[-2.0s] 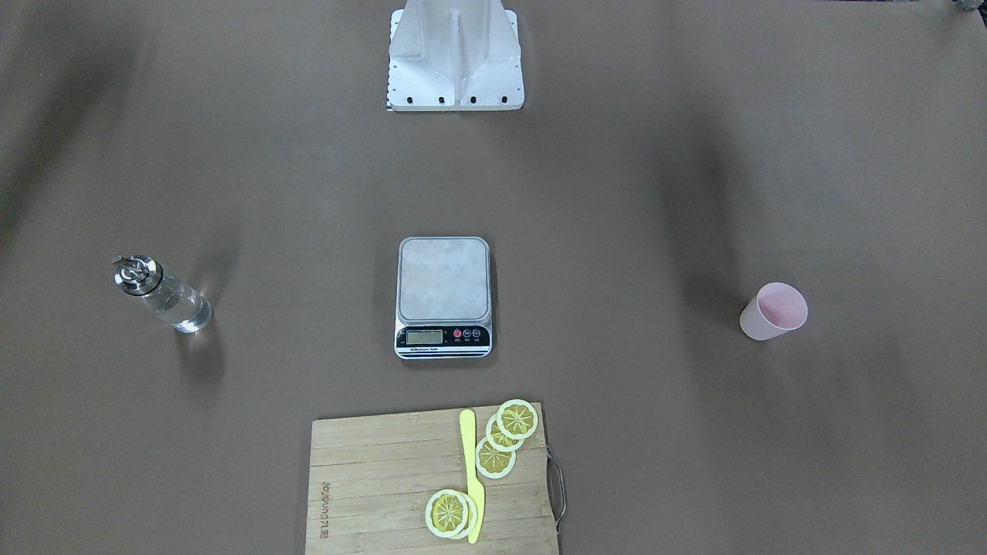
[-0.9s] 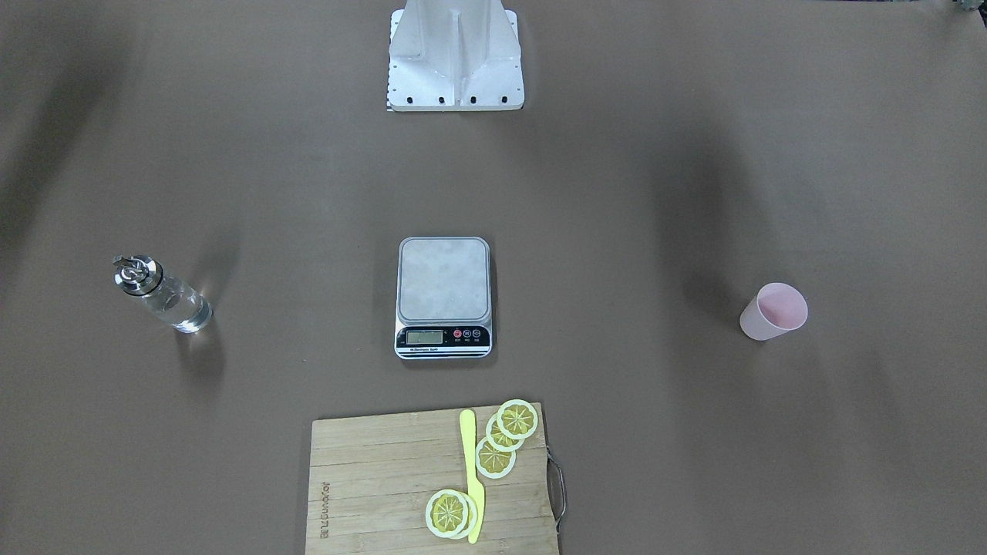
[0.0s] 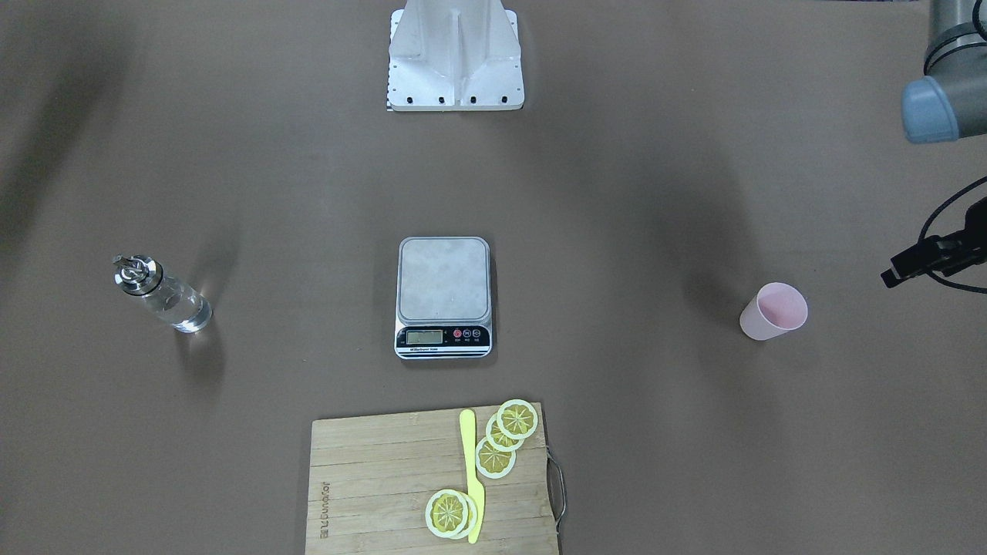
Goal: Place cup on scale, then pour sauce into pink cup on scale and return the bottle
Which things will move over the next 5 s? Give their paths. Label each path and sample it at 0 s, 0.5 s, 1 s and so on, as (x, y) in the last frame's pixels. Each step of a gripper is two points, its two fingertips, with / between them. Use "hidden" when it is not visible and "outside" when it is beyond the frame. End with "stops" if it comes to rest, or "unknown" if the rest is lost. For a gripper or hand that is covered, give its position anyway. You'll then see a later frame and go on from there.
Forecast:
pink cup: (773, 311) (773, 311) (773, 311) (773, 311) (773, 311) (773, 311) (773, 311) (770, 311) (757, 310) (744, 309) (701, 305)
robot's left gripper: (941, 273)/(888, 282) (917, 292)/(865, 304) (894, 303)/(843, 315) (863, 300)/(815, 311) (845, 304)/(799, 312) (822, 301)/(780, 307) (797, 301)/(769, 304) (788, 302)/(772, 304) (781, 304)/(776, 304) (769, 306)/(767, 307) (727, 300)/(726, 300)
robot's right gripper: outside outside outside outside outside outside outside (49, 233)/(9, 285) (91, 252)/(53, 305) (133, 260)/(94, 312) (143, 263)/(105, 315)

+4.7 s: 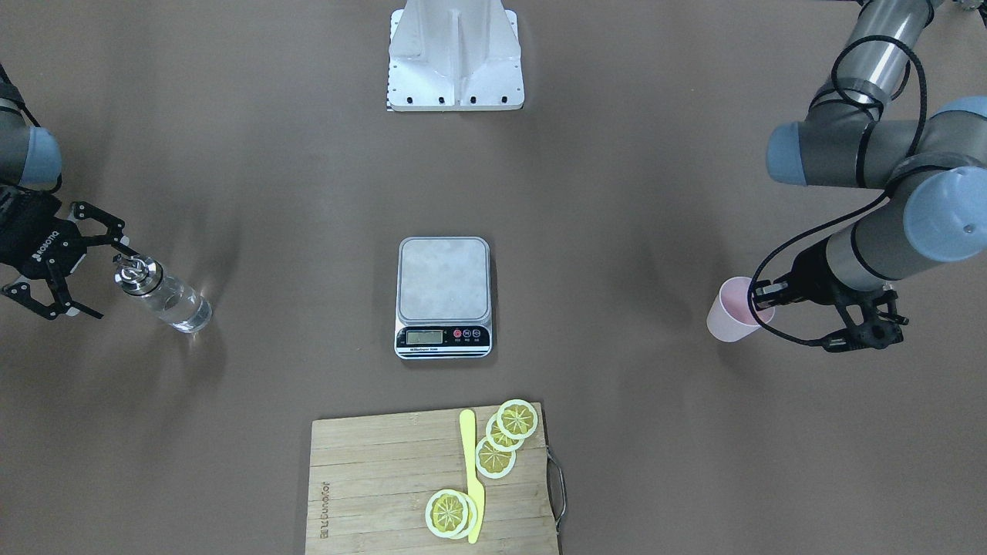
pink cup: (739, 308) (680, 303) (620, 297) (562, 296) (518, 292) (485, 284) (462, 279) (447, 275) (439, 272) (431, 270) (428, 268)
robot's left gripper: (757, 306)/(755, 306) (703, 296)/(701, 296) (641, 294)/(639, 294) (577, 289)/(575, 289) (538, 291)/(537, 292) (505, 273)/(503, 273) (475, 263)/(473, 263) (462, 265)/(461, 266) (455, 266)/(453, 266) (450, 262)/(448, 262) (445, 257)/(440, 258)
robot's right gripper: (139, 261)/(101, 314) (145, 264)/(107, 315) (163, 265)/(126, 315) (172, 267)/(135, 318) (176, 271)/(139, 322) (180, 275)/(142, 326) (186, 274)/(149, 325) (186, 272)/(149, 322) (181, 268)/(145, 319) stops

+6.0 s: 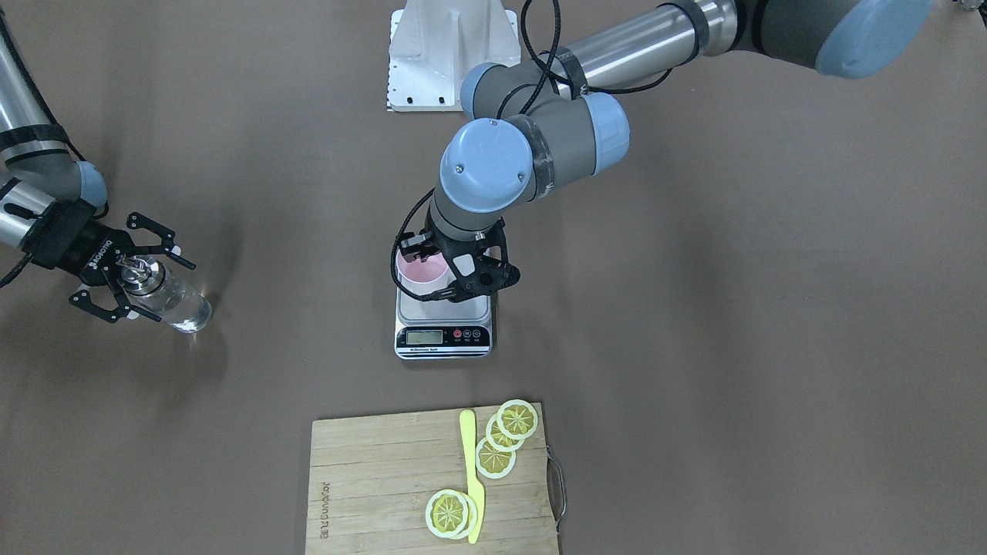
clear glass bottle with metal spout: (167, 294) (169, 291) (171, 288) (187, 299) (203, 310) (226, 316) (281, 298) (314, 277) (323, 254) (298, 236) (291, 231)
robot's left gripper: (458, 245)/(420, 255) (474, 239)/(438, 249) (536, 247)/(499, 256) (603, 251)/(566, 260) (703, 262)/(665, 270) (843, 283)/(793, 286) (945, 279)/(884, 278) outside/(930, 268) outside/(968, 258) outside/(980, 251) outside
robot's right gripper: (193, 269)/(160, 318) (192, 279)/(168, 315) (195, 278)/(171, 314) (190, 288)/(163, 326) (212, 302)/(180, 343) (257, 306)/(226, 347) (310, 286)/(285, 327) (342, 266)/(320, 307) (346, 246)/(325, 284) (314, 224)/(293, 259) (293, 226)/(269, 259)

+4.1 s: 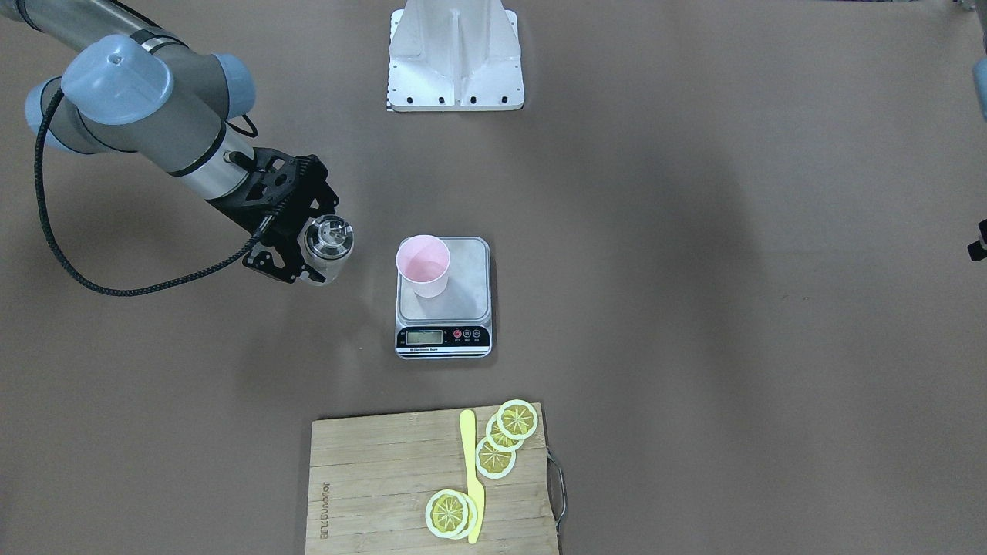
clear glass bottle with metal spout: (325, 248) (290, 232) (293, 231) (302, 233) (309, 237) (311, 244) (313, 251) (317, 259) (321, 267) stops
robot's left gripper: outside/(972, 256) outside/(982, 250) outside outside outside outside outside outside outside outside outside
robot's right gripper: (342, 240)/(321, 278) (305, 223)/(283, 258) (295, 228)/(271, 260) (312, 228)/(289, 259) (322, 228)/(299, 258) (325, 238)/(301, 266) (326, 242)/(302, 270) (333, 251)/(308, 278) (337, 257)/(313, 285) (336, 266)/(312, 293) (333, 269)/(309, 295)

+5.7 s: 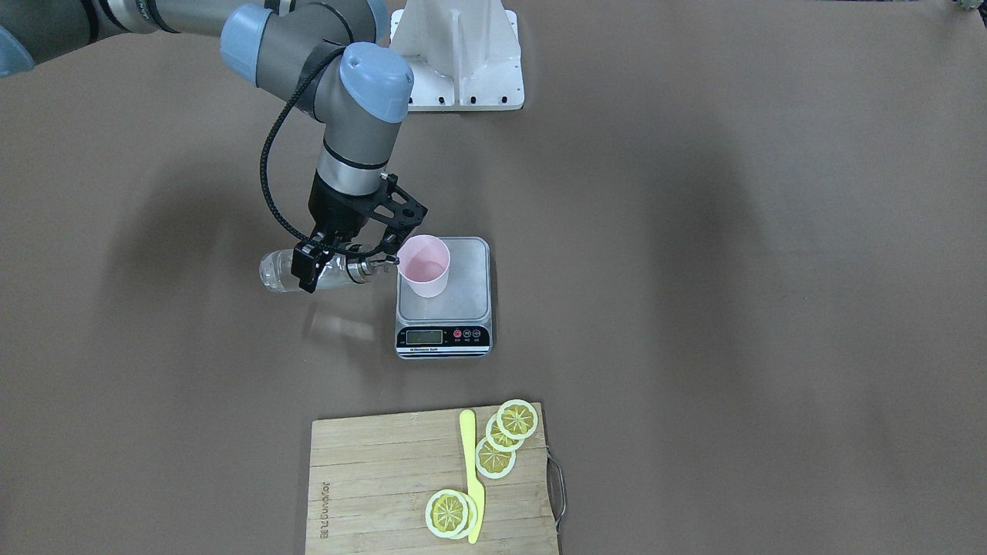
clear glass bottle with metal spout: (321, 270) (317, 259) (313, 249) (310, 241) (313, 244) (316, 248) stops
robot's right gripper: (330, 264)/(307, 288) (327, 254)/(305, 276) (320, 242)/(299, 262) (315, 240)/(295, 259) (317, 244)/(298, 263) (320, 248)/(301, 268) stops

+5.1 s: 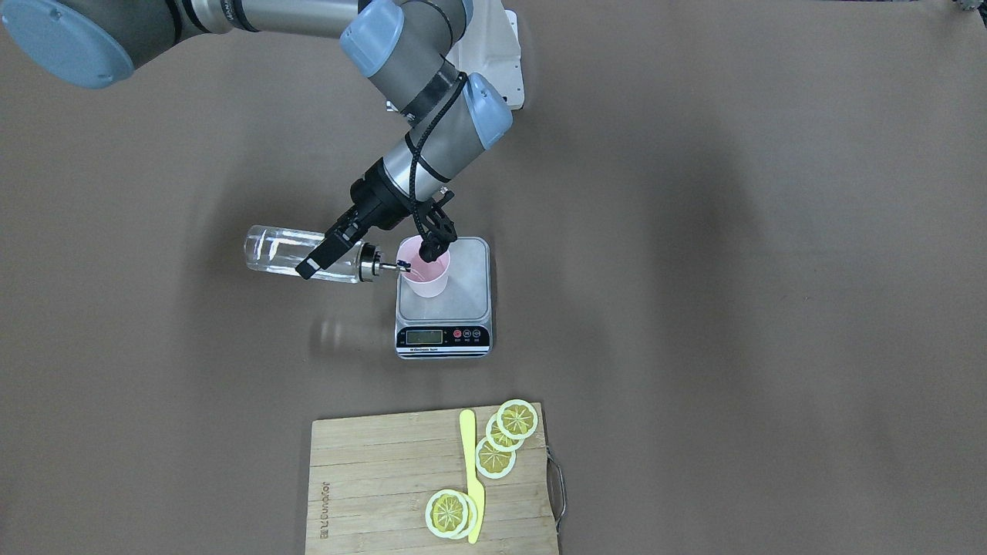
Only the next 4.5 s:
clear glass bottle with metal spout: (316, 256) (316, 253) (315, 250) (311, 248) (307, 245) (293, 242) (268, 240) (242, 238) (221, 228) (201, 218)
robot's right gripper: (316, 255)/(300, 274) (315, 253)/(299, 271) (315, 250)/(301, 268) (314, 245)/(299, 263) (308, 241)/(289, 258) (304, 247)/(282, 264) (281, 243)/(251, 260) (258, 239)/(224, 260) (238, 233)/(204, 258) (223, 218)/(190, 245)

